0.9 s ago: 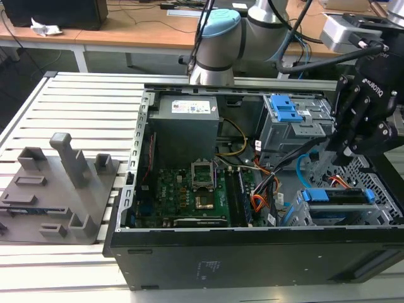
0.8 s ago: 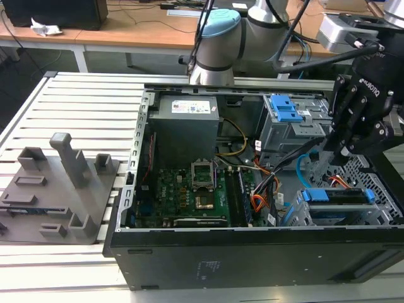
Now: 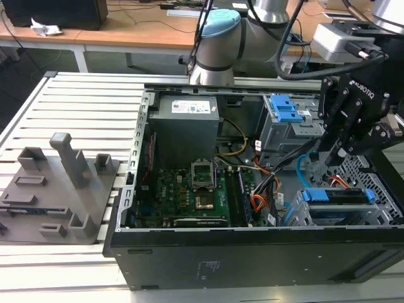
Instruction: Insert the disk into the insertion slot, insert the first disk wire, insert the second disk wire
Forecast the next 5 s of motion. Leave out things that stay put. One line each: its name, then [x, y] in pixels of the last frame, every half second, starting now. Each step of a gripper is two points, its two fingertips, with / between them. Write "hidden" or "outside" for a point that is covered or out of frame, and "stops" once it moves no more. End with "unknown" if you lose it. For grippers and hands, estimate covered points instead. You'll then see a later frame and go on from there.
gripper: [324, 149]/[334, 161] [318, 145]/[328, 156] [309, 143]/[318, 155] [307, 148]/[317, 159] [306, 150]/[316, 161] [309, 154]/[313, 158] [309, 154]/[313, 158] [310, 157]/[320, 166] [313, 160]/[317, 163] stops

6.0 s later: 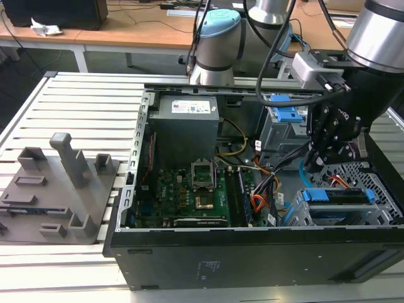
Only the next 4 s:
blue SATA cable: [306, 171] [307, 171] [309, 171] [312, 172] [316, 174] [320, 176] stops
gripper: [312, 164]/[314, 167] [311, 161]/[312, 164] [313, 157]/[314, 160] [321, 173]/[322, 176] [328, 179]/[330, 182] [335, 180]/[337, 183] [339, 181]/[341, 184] [340, 182]/[341, 185] [339, 184]/[341, 187]

